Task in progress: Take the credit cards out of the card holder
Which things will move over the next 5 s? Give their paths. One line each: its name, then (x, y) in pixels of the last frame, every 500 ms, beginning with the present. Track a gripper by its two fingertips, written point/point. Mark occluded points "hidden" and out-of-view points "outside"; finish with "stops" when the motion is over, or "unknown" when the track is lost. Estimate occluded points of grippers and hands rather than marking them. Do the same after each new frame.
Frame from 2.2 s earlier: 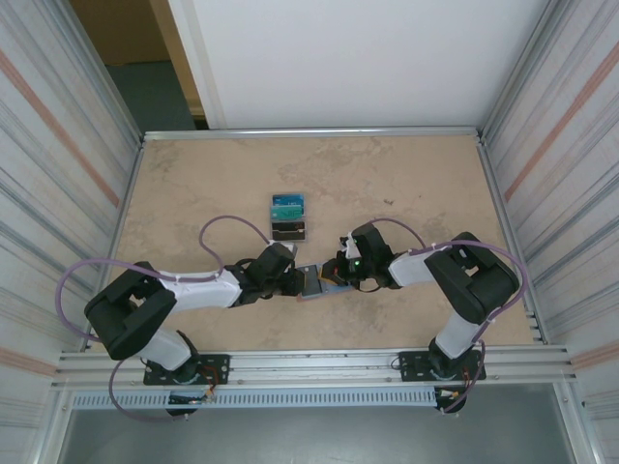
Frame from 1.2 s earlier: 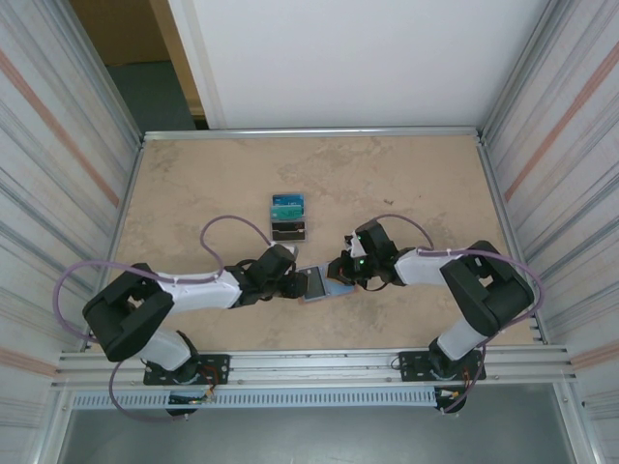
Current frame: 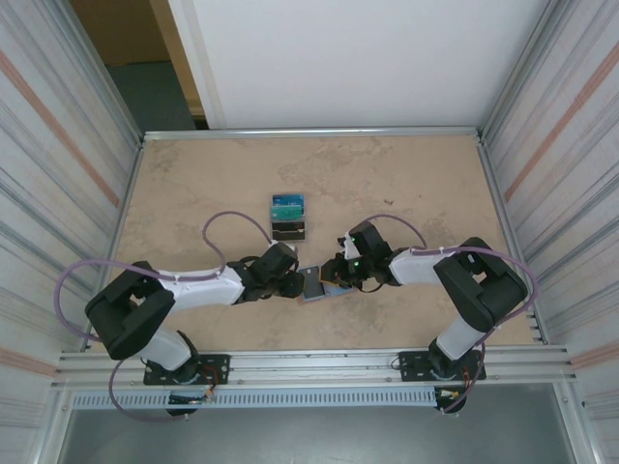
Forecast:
robot's left gripper: (289, 279)/(301, 281) (289, 279)/(299, 281) (288, 273)/(296, 274) (286, 271)/(294, 272) (288, 269)/(294, 270) (288, 269)/(293, 270) (288, 269)/(293, 270) (288, 269)/(293, 270) (287, 269)/(293, 270) (284, 263)/(303, 267) (290, 264)/(307, 271)

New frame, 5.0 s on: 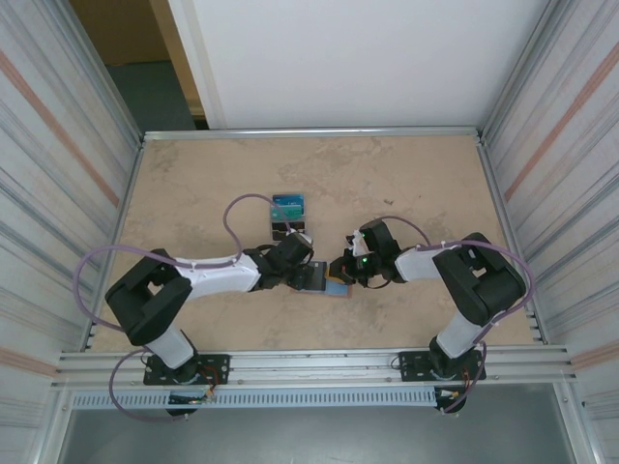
black credit card: (316, 276) (318, 275) (317, 274) (316, 274) (316, 274) (319, 273) (324, 273) (335, 266) (349, 254) (343, 245) (333, 244)
robot's left gripper: (290, 263)/(307, 271) (291, 264)/(305, 270) (293, 266)/(306, 272) (295, 266)/(307, 271) (296, 266)/(307, 271) (296, 266)/(307, 271) (296, 266)/(307, 271) (294, 268)/(305, 272) (284, 266)/(303, 270) (280, 222)/(299, 234) (312, 224)/(318, 245)
robot's right gripper: (327, 274)/(327, 274) (328, 272)/(329, 272) (323, 267)/(327, 270) (317, 269)/(320, 272) (319, 270)/(320, 272) (323, 269)/(324, 270) (325, 270)/(325, 270) (340, 265)/(340, 265) (355, 251)/(355, 251) (351, 239)/(351, 238) (333, 245)/(333, 245)

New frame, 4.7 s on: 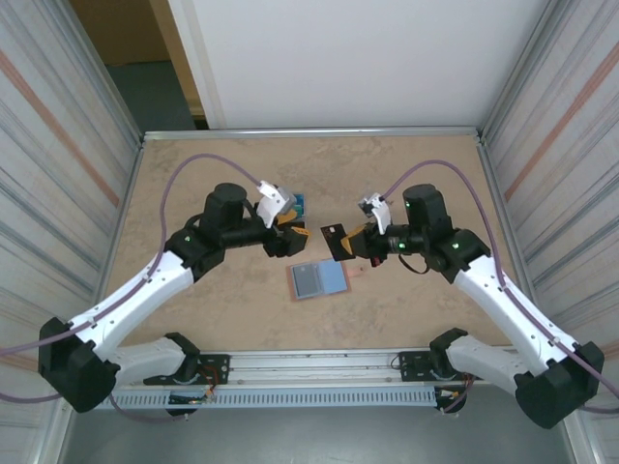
black credit card: (338, 242) (330, 245) (318, 243) (303, 233) (297, 229) (300, 232) (304, 241) (309, 250) (296, 232) (285, 213) (289, 219)
robot's left gripper: (295, 214)/(310, 233) (318, 237)/(320, 250) (315, 245)/(316, 246) (289, 235)/(290, 236) (294, 233)/(294, 233) (292, 231)/(297, 239) (291, 213)/(300, 238) (300, 235)/(303, 251) (294, 230)/(294, 230) (275, 212)/(275, 213) (282, 215)/(282, 216)
robot's right gripper: (343, 240)/(343, 239) (330, 245)/(331, 245) (332, 243)/(342, 229) (339, 242)/(352, 230) (312, 239)/(317, 228) (306, 234)/(306, 233) (313, 248)/(313, 248) (315, 252)/(315, 251) (317, 248)/(329, 232) (338, 231)/(368, 216) (343, 227)/(374, 216)

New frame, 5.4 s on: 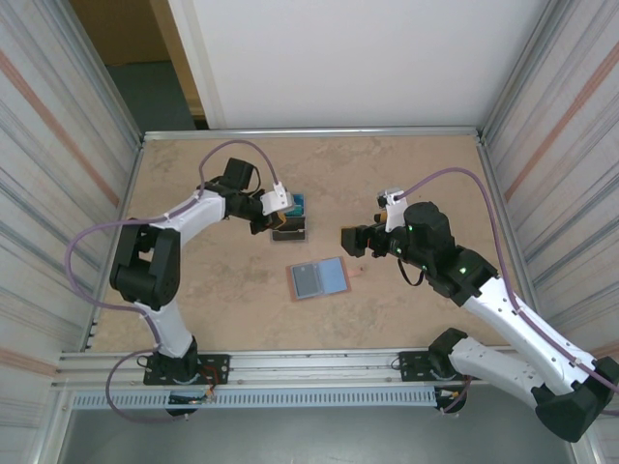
robot's left gripper: (285, 218)/(285, 219) (291, 222)/(291, 223) (292, 219)/(294, 224) (280, 201)/(285, 213) (233, 199)/(264, 219) (210, 225)/(243, 227) (206, 235)/(238, 234) (209, 238)/(241, 236) (210, 239)/(242, 237) (209, 238)/(242, 236) (222, 233)/(256, 237)
robot's right gripper: (343, 227)/(375, 216) (343, 227)/(375, 216) (343, 228)/(375, 217) (345, 221)/(379, 218) (326, 250)/(357, 245) (318, 267)/(332, 264) (304, 279)/(315, 276) (296, 283)/(311, 278) (298, 284)/(312, 279) (304, 280)/(310, 278) (315, 271)/(322, 269)

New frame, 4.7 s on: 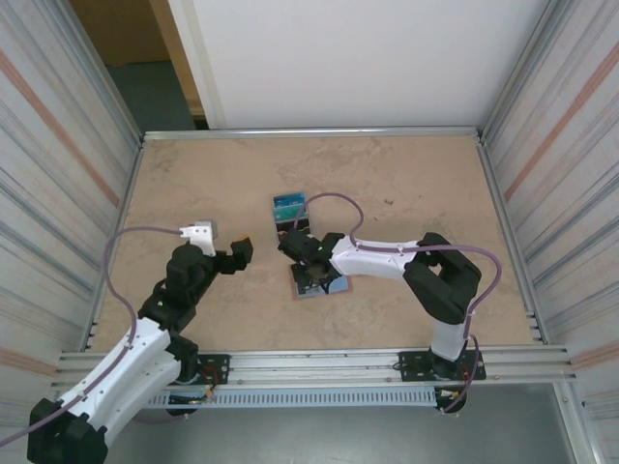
robot's left gripper: (212, 236)/(245, 236) (233, 231)/(268, 239) (256, 235)/(288, 248) (267, 250)/(297, 264) (270, 256)/(299, 271) (271, 255)/(300, 271) (270, 255)/(299, 271) (269, 255)/(298, 271) (267, 256)/(297, 272) (268, 256)/(297, 272) (278, 250)/(306, 268)
robot's right gripper: (305, 278)/(311, 276) (328, 271)/(336, 270) (349, 267)/(358, 268) (327, 259)/(335, 260) (315, 268)/(320, 269) (317, 272)/(320, 272) (315, 272)/(317, 273) (314, 272)/(314, 272) (318, 273)/(319, 273) (326, 271)/(326, 271) (326, 272)/(326, 272)

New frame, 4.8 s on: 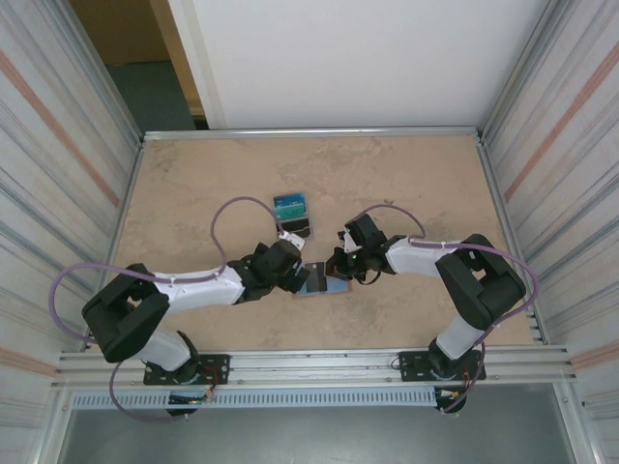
black credit card: (315, 277) (315, 277) (317, 277) (318, 277) (317, 277) (316, 276) (328, 274) (337, 267) (329, 258) (314, 258) (308, 267)
robot's left gripper: (273, 251)/(302, 268) (279, 251)/(307, 269) (278, 254)/(306, 272) (278, 256)/(307, 273) (278, 256)/(307, 273) (277, 256)/(306, 273) (277, 257)/(305, 273) (272, 254)/(302, 271) (266, 234)/(294, 250) (285, 232)/(303, 253) (303, 256)/(307, 267)
robot's right gripper: (326, 272)/(326, 272) (326, 272)/(326, 272) (326, 271)/(329, 272) (324, 272)/(327, 274) (321, 272)/(325, 274) (320, 272)/(320, 272) (333, 269)/(333, 269) (342, 265)/(342, 265) (336, 250)/(336, 250) (313, 254)/(313, 253) (310, 263)/(311, 263)

